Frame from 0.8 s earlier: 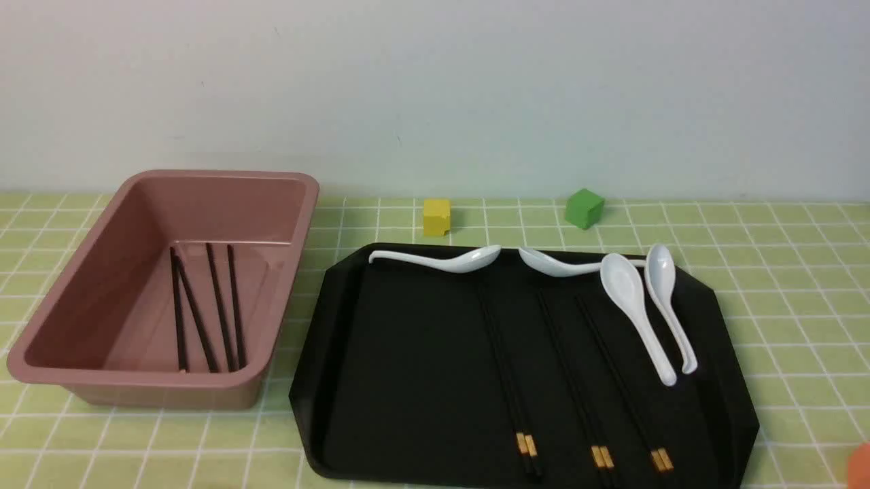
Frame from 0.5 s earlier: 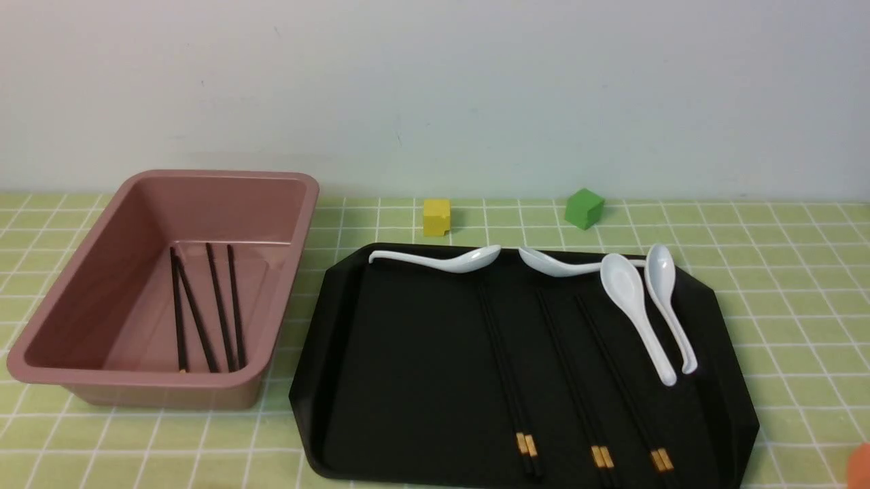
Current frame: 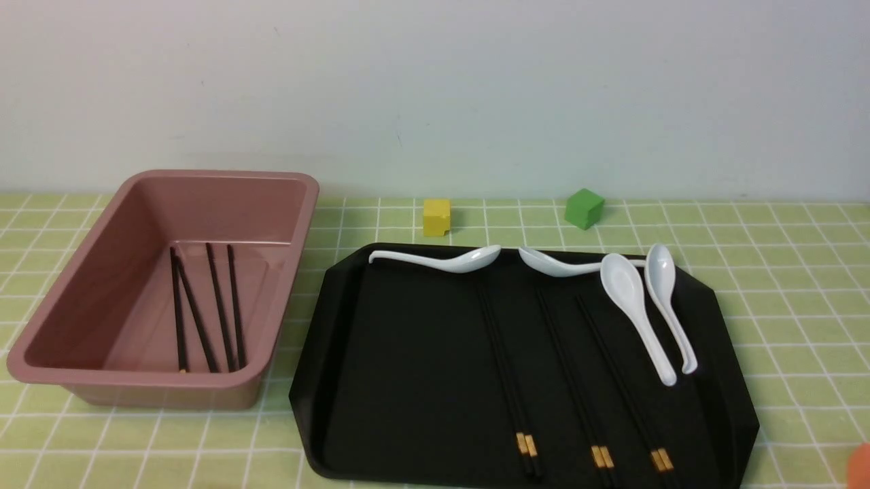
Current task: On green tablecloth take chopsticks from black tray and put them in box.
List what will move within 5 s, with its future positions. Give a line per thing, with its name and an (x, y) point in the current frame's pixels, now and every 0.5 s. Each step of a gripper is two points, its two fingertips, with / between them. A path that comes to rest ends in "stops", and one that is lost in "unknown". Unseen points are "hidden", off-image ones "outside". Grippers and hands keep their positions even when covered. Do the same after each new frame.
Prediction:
pair of black chopsticks with gold bands: (508, 380) (508, 380) (508, 380) (508, 380) (508, 380) (508, 380) (508, 380) (508, 380) (508, 380) (539, 201) (215, 225)
robot's left gripper: outside outside outside outside (105, 416)/(105, 416) (263, 438)/(263, 438) (439, 395)/(481, 386) (501, 388)/(540, 378) (506, 402)/(532, 397) (536, 204)/(551, 201) (212, 220)/(228, 217)

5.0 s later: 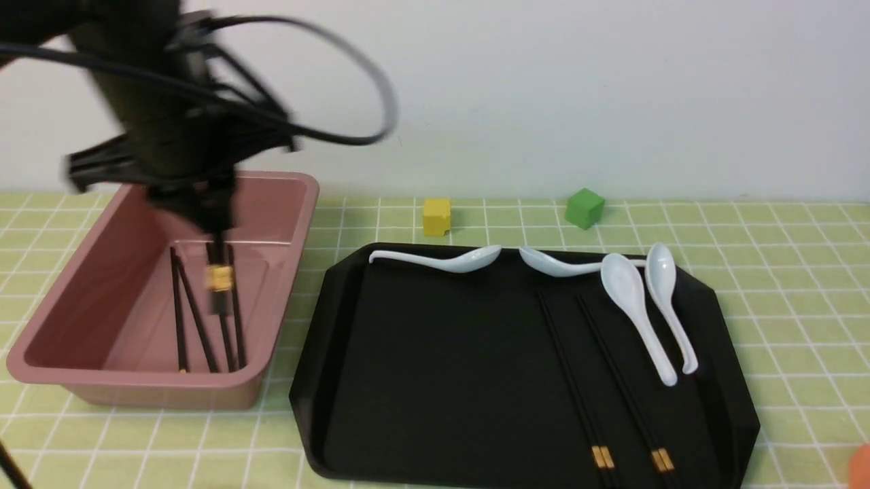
pair of black chopsticks with gold bands: (215, 225) (189, 262) (200, 291) (208, 314) stops
robot's left gripper: (212, 220)/(228, 217) (182, 258)/(196, 254) (210, 253)/(219, 251) (101, 240)/(101, 240) (30, 433)/(30, 433) outside outside outside outside stops

